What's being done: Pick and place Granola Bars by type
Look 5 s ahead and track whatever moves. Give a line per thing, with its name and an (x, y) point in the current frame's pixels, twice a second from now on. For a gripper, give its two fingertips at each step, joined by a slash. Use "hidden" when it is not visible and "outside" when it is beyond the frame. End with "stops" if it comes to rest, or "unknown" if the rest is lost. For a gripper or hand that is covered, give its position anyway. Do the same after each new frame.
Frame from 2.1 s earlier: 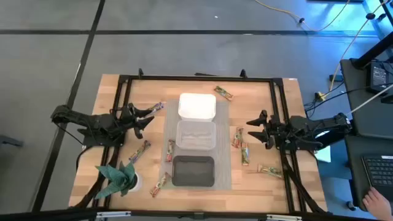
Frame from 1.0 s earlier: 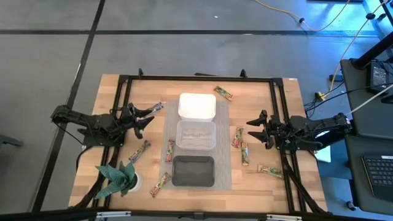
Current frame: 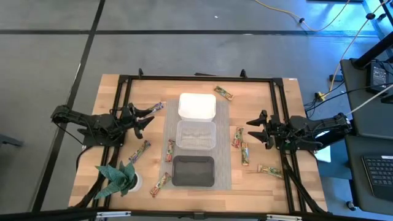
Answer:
robot's left gripper: (152, 111)/(154, 117) (152, 111)/(154, 117) (152, 111)/(154, 117) (152, 110)/(154, 116) (149, 105)/(151, 109) (148, 104)/(151, 108) stops
robot's right gripper: (248, 132)/(247, 123) (248, 132)/(247, 123) (248, 131)/(247, 122) (254, 119)/(253, 110) (246, 100)/(251, 93) (231, 93)/(237, 88) (225, 92)/(230, 86) (226, 97)/(230, 91) stops

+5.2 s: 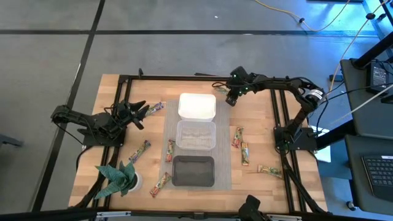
green and orange granola bar: (225, 91) (216, 88) (202, 91) (195, 101) (195, 106) (195, 107) (196, 108) stops
robot's right gripper: (227, 95)/(229, 92) (221, 93)/(223, 88) (206, 99)/(207, 94) (200, 106)/(201, 102) (201, 110)/(202, 106) (201, 110)/(202, 106) (201, 111)/(202, 106) (201, 111)/(203, 105) (209, 102)/(210, 94) (224, 98)/(227, 91) (223, 95)/(227, 89)

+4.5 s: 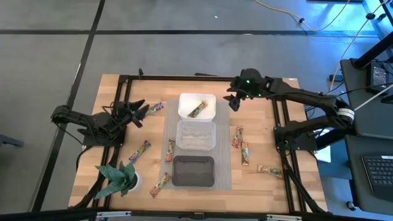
purple granola bar: (154, 110) (154, 110) (154, 110) (154, 110) (154, 110) (154, 110) (155, 107) (166, 104) (181, 107) (186, 119) (192, 130)
robot's left gripper: (145, 100)/(149, 105) (146, 97)/(153, 103) (143, 110)/(150, 114) (147, 108)/(153, 113) (146, 112)/(152, 116) (148, 113)/(151, 116) (148, 111)/(151, 114) (168, 103)/(170, 106) (186, 109)/(187, 113) (192, 128)/(192, 133) (191, 133)/(191, 138)

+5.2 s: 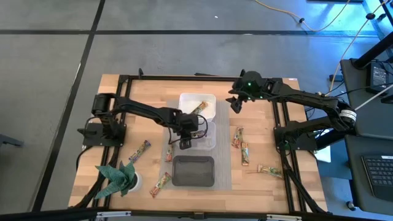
robot's left gripper: (190, 134)/(191, 139) (191, 133)/(192, 138) (192, 133)/(193, 138) (194, 130)/(195, 137) (190, 116)/(191, 124) (183, 111)/(184, 119) stops
robot's right gripper: (226, 100)/(230, 93) (231, 108)/(235, 102) (231, 109)/(235, 103) (230, 108)/(235, 103) (237, 103)/(245, 100) (235, 123)/(244, 121) (235, 133)/(244, 133) (235, 135)/(243, 136) stops

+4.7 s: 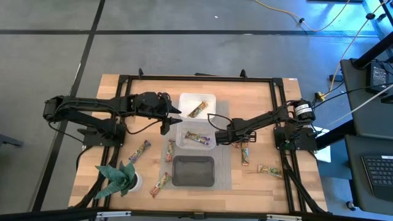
red granola bar: (238, 138) (237, 137) (237, 137) (237, 136) (236, 134) hidden hidden (193, 168) (194, 169) (194, 173) (194, 176)
robot's right gripper: (232, 136)/(241, 137) (231, 134)/(240, 135) (232, 135)/(239, 135) (233, 135)/(238, 135) (236, 130)/(241, 129) (217, 129)/(221, 125) (190, 151)/(191, 145) (192, 172)/(192, 166) (194, 176)/(195, 171) (194, 178)/(195, 169) (206, 165)/(210, 155)

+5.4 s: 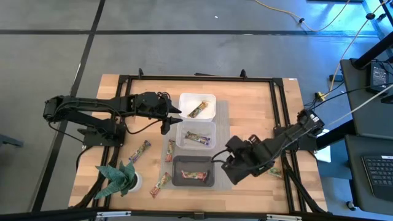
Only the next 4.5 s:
robot's right gripper: (231, 156)/(238, 149) (239, 155)/(247, 151) (239, 153)/(247, 151) (240, 152)/(248, 150) (239, 153)/(247, 151) (241, 153)/(248, 151) (242, 153)/(247, 151) (227, 150)/(232, 147) (206, 110)/(211, 106) (200, 98)/(203, 93)

